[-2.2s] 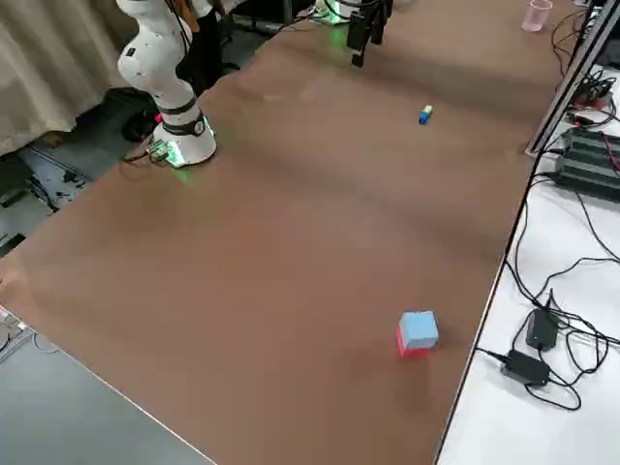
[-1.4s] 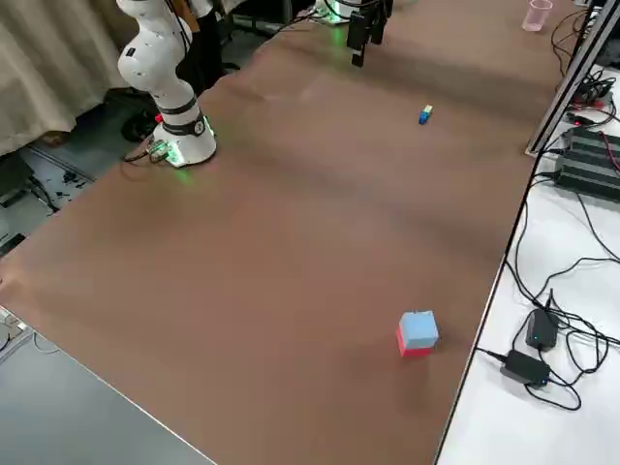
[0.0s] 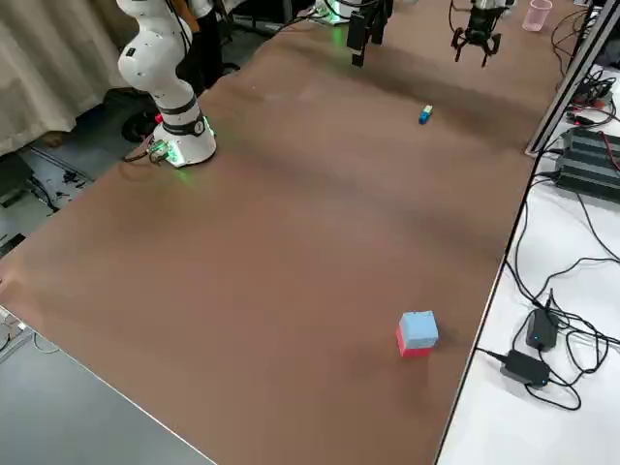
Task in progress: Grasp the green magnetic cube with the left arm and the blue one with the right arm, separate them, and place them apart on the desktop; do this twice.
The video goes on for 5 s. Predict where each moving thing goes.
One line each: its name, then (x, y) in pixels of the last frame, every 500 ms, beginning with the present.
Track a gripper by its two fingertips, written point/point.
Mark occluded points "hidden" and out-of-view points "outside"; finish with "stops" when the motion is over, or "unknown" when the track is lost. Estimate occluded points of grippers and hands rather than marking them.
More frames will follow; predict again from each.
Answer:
left gripper: (357, 66)/(377, 44) (371, 72)/(392, 58) (385, 78)/(408, 73) (399, 84)/(423, 87) (402, 98)/(427, 104) (405, 106)/(430, 113) (408, 110)/(432, 117) (412, 113)/(432, 119) (414, 114)/(431, 118) stops
right gripper: (456, 61)/(483, 67) (444, 74)/(468, 80) (432, 86)/(453, 93) (419, 99)/(438, 106) (420, 102)/(437, 108) (421, 104)/(436, 110) (423, 107)/(434, 112) stops

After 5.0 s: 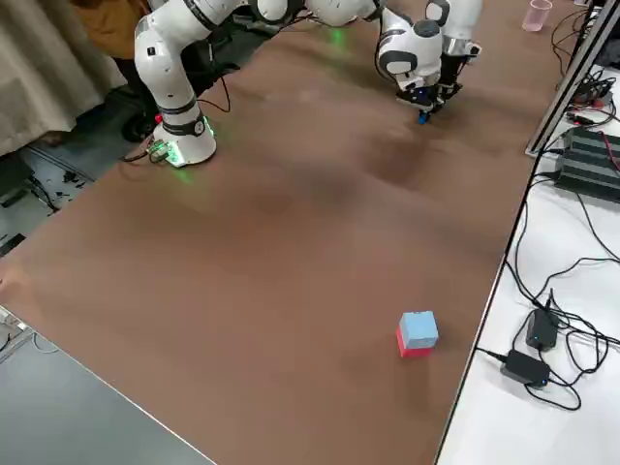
green magnetic cube: hidden (451, 77) (453, 66) (455, 54) (462, 57) (473, 70) (485, 84) (488, 92) (486, 98) (483, 103) (482, 106)
right gripper: (425, 108)/(434, 111) (445, 80)/(452, 85) (450, 64)/(457, 69) (451, 52)/(458, 56) (458, 55)/(467, 59) (470, 69)/(480, 71) (481, 83)/(494, 84) (474, 89)/(488, 91) (456, 91)/(471, 94) (437, 92)/(454, 98) (426, 101)/(442, 106)

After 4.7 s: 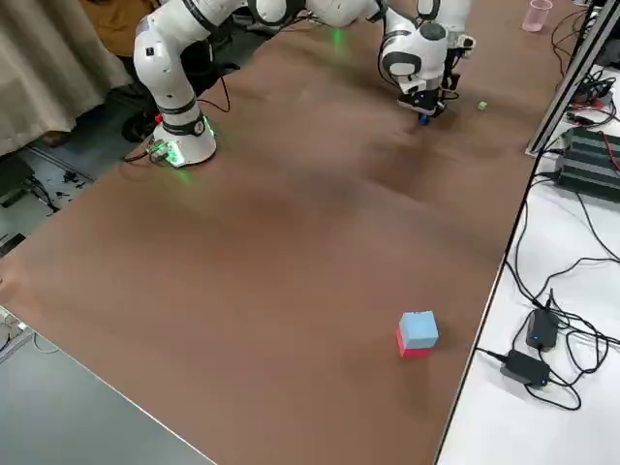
right gripper: (430, 93)/(447, 99) (423, 107)/(439, 111) (422, 108)/(435, 112) (421, 109)/(432, 113) (421, 110)/(432, 114) (421, 110)/(431, 114) (421, 110)/(431, 114) (421, 110)/(431, 114) (421, 110)/(431, 114) (419, 106)/(429, 110) (415, 96)/(424, 101)

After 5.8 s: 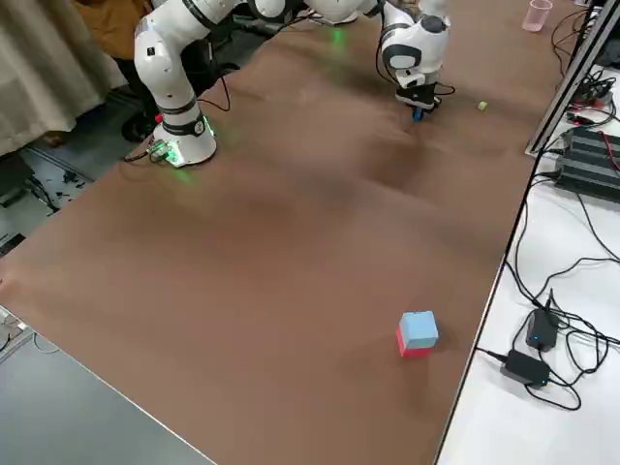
green magnetic cube: hidden (356, 50) (342, 55) (324, 60) stops
left gripper: (413, 114)/(423, 117) (411, 109)/(434, 113) (405, 110)/(434, 114) (397, 114)/(428, 117) (398, 113)/(429, 118) stops
right gripper: (407, 80)/(416, 85) (368, 58)/(375, 62) (343, 44)/(352, 52) (340, 42)/(351, 52) (390, 56)/(404, 63) (428, 70)/(444, 76) (420, 88)/(438, 94) (413, 103)/(431, 109) (412, 106)/(428, 112) (410, 110)/(425, 114) (409, 113)/(422, 116)

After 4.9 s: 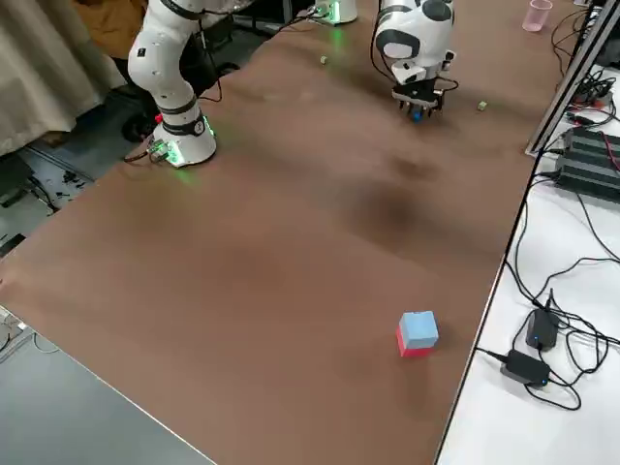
blue magnetic cube: (417, 114) (414, 115) (412, 116) (412, 116) (412, 116) (412, 116) (412, 116) (413, 115) (416, 111) (420, 105) (421, 101)
blue magnetic cube: (417, 118) (416, 119) (416, 119) (416, 119) (416, 119) (416, 119) (415, 119) (413, 120) (415, 116) (419, 109) (420, 105)
right gripper: (409, 113)/(422, 116) (407, 113)/(423, 116) (406, 112)/(423, 116) (405, 112)/(422, 116) (404, 113)/(421, 116) (406, 113)/(421, 117) (407, 113)/(420, 117) (409, 113)/(419, 116) (412, 110)/(421, 112) (416, 103)/(425, 106) (418, 99)/(426, 102)

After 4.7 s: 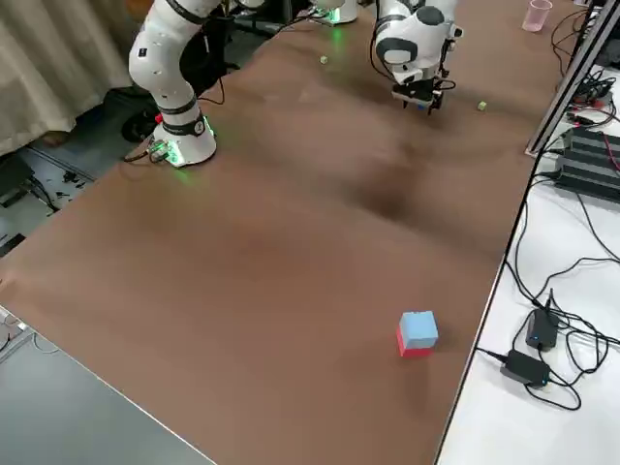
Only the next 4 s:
blue magnetic cube: (421, 103) (421, 100) (421, 99) (421, 100) (408, 107) (394, 114) (383, 121) (380, 126) (380, 128)
blue magnetic cube: (420, 107) (420, 104) (420, 103) (420, 104) (392, 104) (363, 105) (336, 106) (314, 108) (307, 108)
left gripper: (404, 108)/(429, 114) (407, 105)/(430, 112) (411, 106)/(428, 110) (416, 108)/(424, 110) (388, 108)/(396, 109) (360, 109)/(367, 108) (333, 110)/(340, 107) (312, 112)/(318, 107) (304, 112)/(311, 107)
right gripper: (418, 101)/(426, 104) (418, 98)/(426, 101) (418, 97)/(426, 100) (418, 98)/(426, 101) (404, 105)/(413, 108) (391, 112)/(400, 115) (380, 118)/(390, 121) (381, 120)/(394, 123) (412, 83)/(437, 86)

